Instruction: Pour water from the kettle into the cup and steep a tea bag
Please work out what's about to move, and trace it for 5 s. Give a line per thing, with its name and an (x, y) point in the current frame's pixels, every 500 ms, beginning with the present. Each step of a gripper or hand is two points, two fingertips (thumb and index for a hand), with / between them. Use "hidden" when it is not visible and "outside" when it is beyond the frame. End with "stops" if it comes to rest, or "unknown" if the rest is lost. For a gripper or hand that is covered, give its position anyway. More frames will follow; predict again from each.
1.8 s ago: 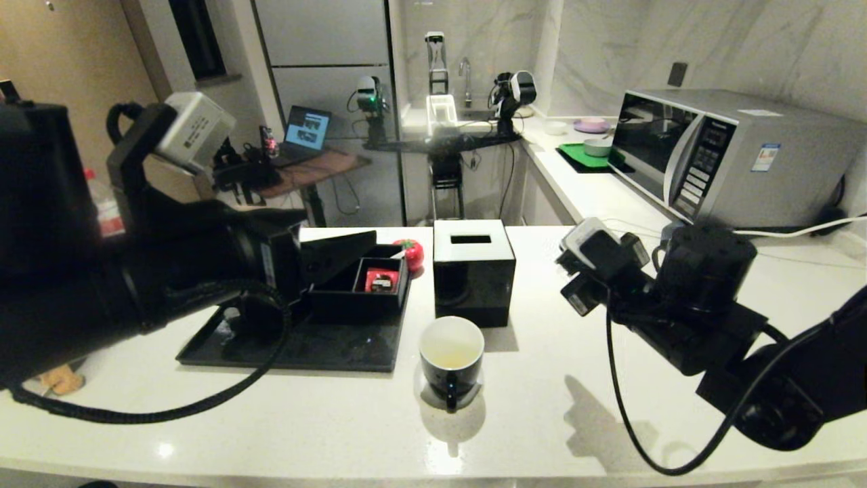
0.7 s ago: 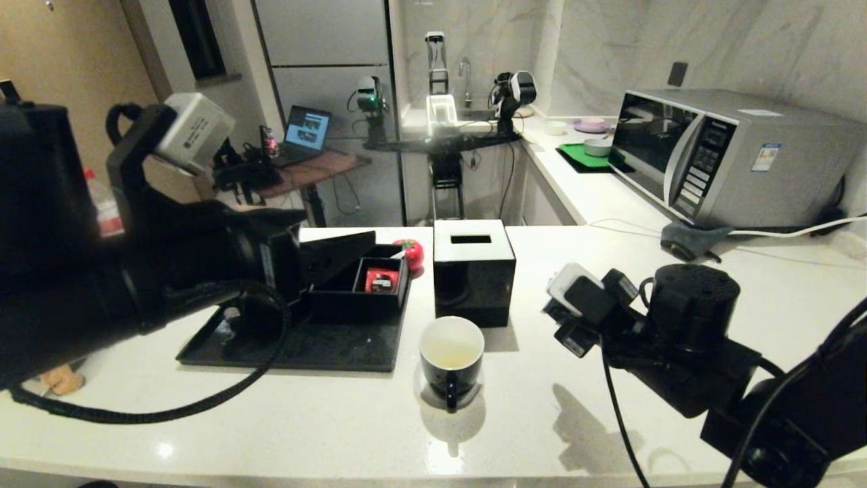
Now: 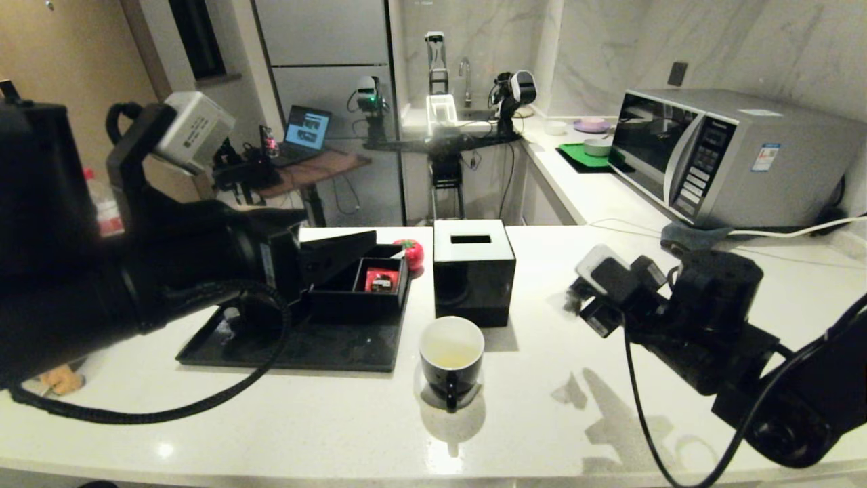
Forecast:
pyramid tea bag: (573, 302) (608, 316) (579, 274) (546, 245) (495, 253) (494, 256) (485, 258) (462, 258) (447, 258) (443, 259) (443, 274)
robot's left gripper: (302, 216)/(376, 234) (301, 214)/(376, 231) (301, 217)/(375, 234) (287, 225)/(360, 239) (263, 256)/(336, 273) (241, 284)/(314, 299) (220, 315)/(280, 329) (224, 363)/(226, 363) (188, 415)/(190, 415) outside outside
robot's right gripper: (585, 268)/(586, 267) (611, 230)/(613, 229) (600, 176)/(601, 175) (550, 135)/(552, 134) (509, 133)/(510, 132) (494, 128)/(495, 127) (482, 120)/(483, 119) (469, 120)/(471, 119) (460, 121)/(462, 119) (458, 123)/(459, 122) (447, 135)/(448, 134)

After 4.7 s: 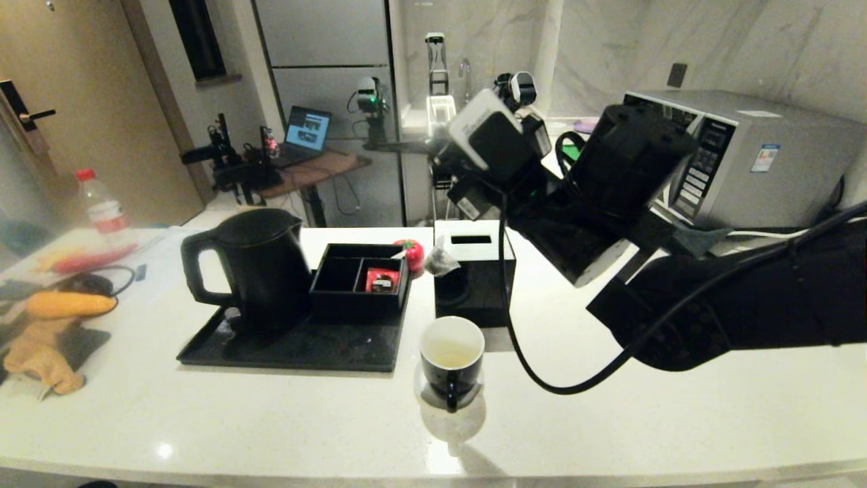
pyramid tea bag: (442, 259) (444, 288) (446, 316) (448, 343) (449, 347) (450, 350) (450, 354) (447, 358) (445, 354) (440, 333) (437, 319)
robot's right gripper: (455, 128)/(456, 127) (439, 145)/(441, 143) (440, 201)/(442, 199) (448, 233)/(450, 231) (446, 243)/(447, 241) (443, 246)/(445, 244) (440, 247)/(441, 245) (436, 257)/(437, 255) (435, 259)/(436, 257) (428, 205)/(430, 203) (431, 186)/(433, 185)

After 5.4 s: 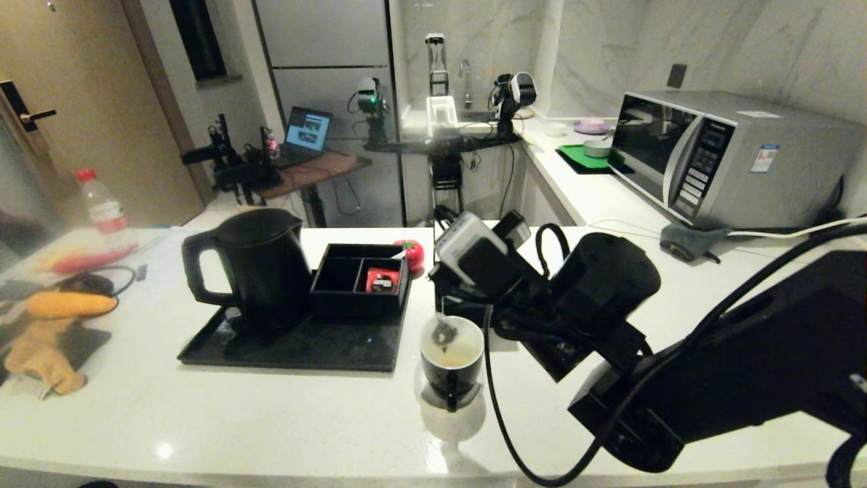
pyramid tea bag: (444, 332) (447, 346) (450, 361) (457, 347) (465, 334) (471, 322) (464, 336) (458, 350) (458, 348) (469, 324) (479, 299)
hand on the right: outside outside outside outside outside (115, 160)/(120, 174) (134, 182)/(135, 195) (154, 204)/(150, 217) (165, 217)/(158, 230) outside outside
robot's right gripper: (443, 208)/(445, 207) (447, 229)/(448, 228) (437, 267)/(439, 266) (437, 273)/(438, 272) (465, 217)/(466, 216) (476, 200)/(477, 198) (467, 224)/(468, 222) (452, 260)/(453, 259) (450, 281)/(451, 279) (458, 240)/(459, 239) (478, 178)/(480, 177)

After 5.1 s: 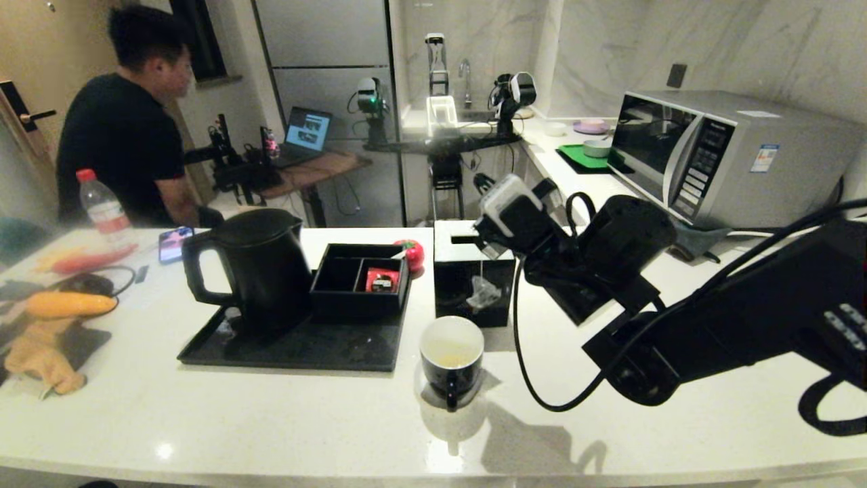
pyramid tea bag: (482, 293) (473, 295) (463, 280) (459, 249) (490, 218) (485, 211) (475, 223) (482, 231) (476, 239) hidden hidden
hand on the right: outside outside outside (224, 175)/(232, 189) (240, 164)/(247, 177) (271, 133)/(277, 142) (277, 133)/(282, 144) (279, 133)/(283, 144) (279, 138)/(284, 149) (280, 140)/(286, 150) (277, 131)/(283, 140)
robot's right gripper: (481, 177)/(482, 176) (480, 183)/(481, 181) (476, 170)/(477, 169) (476, 124)/(477, 123) (491, 89)/(493, 88) (493, 95)/(494, 94) (489, 113)/(490, 112) (485, 120)/(486, 119) (473, 132)/(474, 131) (463, 143)/(464, 142) (459, 151)/(460, 150)

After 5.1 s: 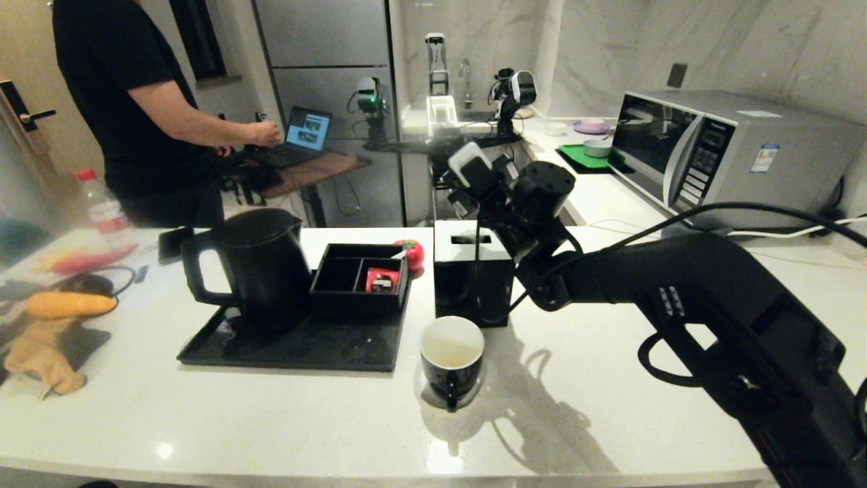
hand on the right: (276, 127)/(282, 137) (284, 111)/(291, 120) (292, 96)/(299, 104) (299, 95)/(304, 104) (309, 95)/(314, 105) (316, 94)/(324, 105) (325, 97)/(335, 107) (336, 103)/(344, 109) (342, 107)/(351, 107) (342, 96)/(350, 106) (341, 94)/(349, 103)
robot's right gripper: (458, 151)/(460, 150) (451, 156)/(473, 140) (455, 155)/(496, 128) (462, 163)/(508, 132) (465, 153)/(515, 120) (468, 149)/(519, 112) (483, 202)/(517, 154) (525, 208)/(557, 160) (539, 219)/(571, 171) (546, 223)/(582, 175) (580, 211)/(611, 178)

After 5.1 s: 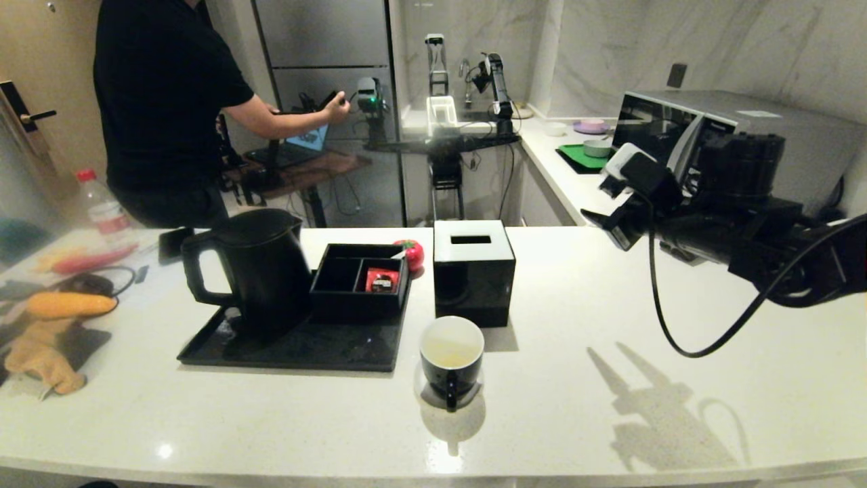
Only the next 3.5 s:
robot's right gripper: (584, 209)/(612, 179) (608, 209)/(609, 208) (636, 252)/(637, 252) (754, 299)/(755, 299) outside outside outside outside

